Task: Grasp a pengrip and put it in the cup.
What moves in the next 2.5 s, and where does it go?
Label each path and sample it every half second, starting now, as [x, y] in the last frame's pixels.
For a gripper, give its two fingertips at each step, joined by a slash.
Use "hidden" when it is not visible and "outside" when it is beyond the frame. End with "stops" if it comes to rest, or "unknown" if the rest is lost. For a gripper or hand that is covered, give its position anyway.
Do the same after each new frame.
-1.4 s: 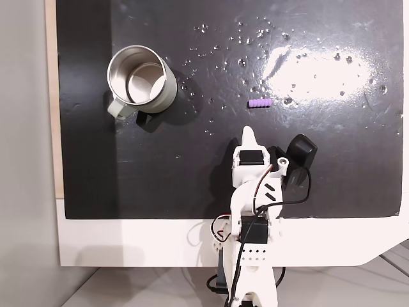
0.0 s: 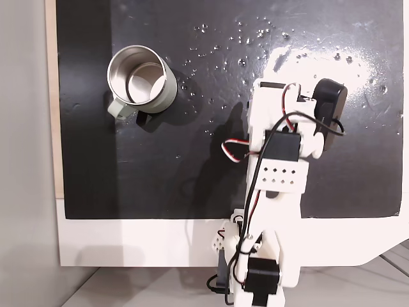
gripper: [263, 96]/[266, 82] [261, 108]/[266, 89] [260, 117]/[265, 102] [260, 116]/[260, 115] [240, 93]/[240, 93] [175, 77]/[175, 77]

